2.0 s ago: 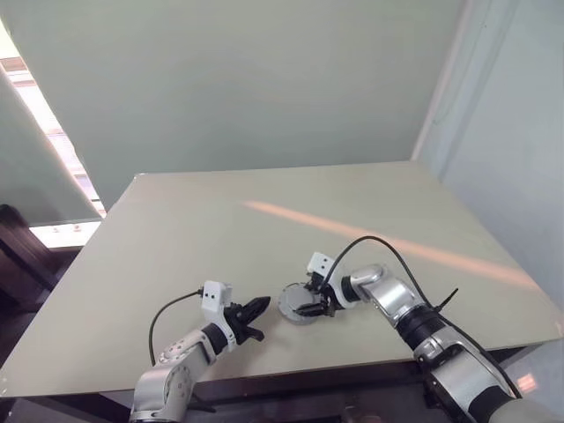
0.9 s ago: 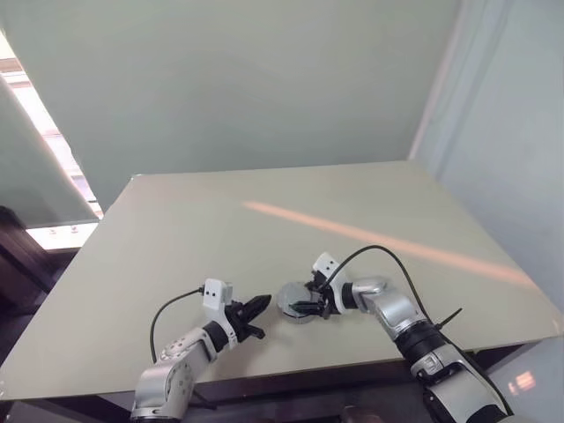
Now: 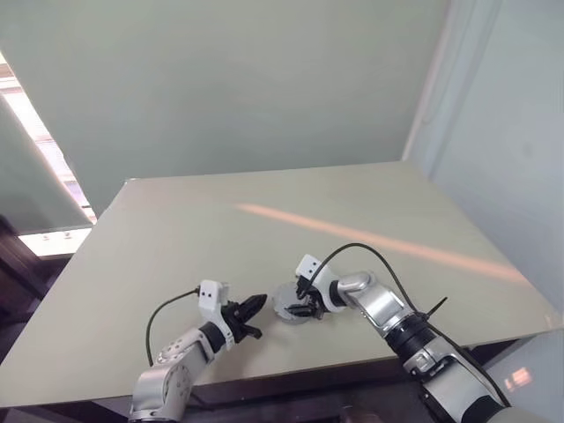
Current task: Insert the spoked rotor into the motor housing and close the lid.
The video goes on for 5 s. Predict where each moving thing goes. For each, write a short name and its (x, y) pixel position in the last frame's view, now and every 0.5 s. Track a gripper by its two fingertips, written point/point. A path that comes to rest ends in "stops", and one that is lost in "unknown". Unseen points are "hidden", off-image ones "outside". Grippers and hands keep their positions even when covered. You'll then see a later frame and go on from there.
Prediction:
left gripper: (265, 294)/(267, 297) (264, 293)/(266, 295) (264, 292)/(266, 295) (269, 294)/(271, 297) (278, 297)/(279, 300) (280, 296)/(282, 298) (282, 294)/(284, 297) (282, 294)/(284, 297) (281, 294)/(283, 297) (280, 295)/(282, 297) (275, 295)/(277, 298)
right gripper: (285, 308)/(294, 289) (282, 308)/(293, 290) (283, 310)/(293, 290) (284, 310)/(294, 291) (287, 307)/(297, 292) (294, 298)/(305, 293) (300, 289)/(313, 295) (309, 282)/(325, 295) (307, 282)/(322, 298) (298, 293)/(310, 307) (300, 298)/(304, 307)

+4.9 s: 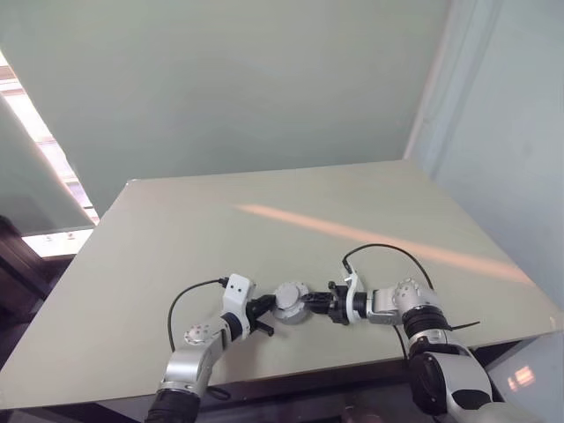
grey round motor housing with lid: (292, 302) (291, 302) (286, 302) (275, 304) (264, 294) (258, 287) (257, 285) (256, 283) (254, 285) (216, 267) (199, 279)
left gripper: (275, 295)/(277, 298) (271, 295)/(276, 298) (252, 293)/(266, 298) (241, 281)/(242, 296) (240, 275)/(241, 296) (249, 271)/(253, 292) (256, 271)/(257, 289) (257, 272)/(256, 288) (256, 274)/(255, 289) (218, 256)/(219, 272) (206, 271)/(202, 283)
right gripper: (300, 298)/(304, 307) (300, 298)/(304, 307) (296, 298)/(300, 307) (287, 300)/(290, 309) (277, 291)/(281, 301) (272, 284)/(276, 294) (271, 282)/(275, 292) (269, 273)/(275, 290) (265, 275)/(275, 288) (281, 296)/(297, 275) (275, 306)/(290, 276)

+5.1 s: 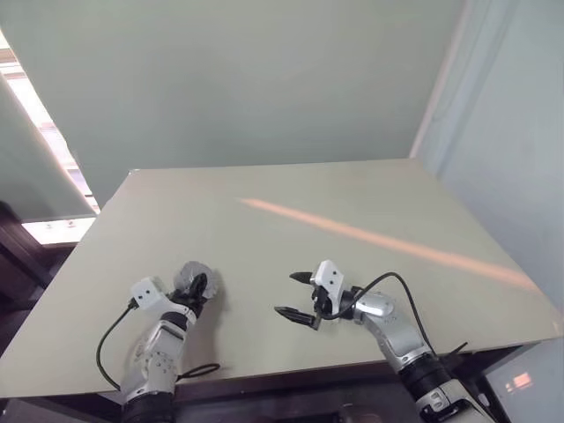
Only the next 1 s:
grey round motor housing with lid: (196, 281) (189, 289) (188, 290)
left gripper: (204, 274)/(199, 286) (196, 278)/(189, 291) (175, 262)/(183, 286)

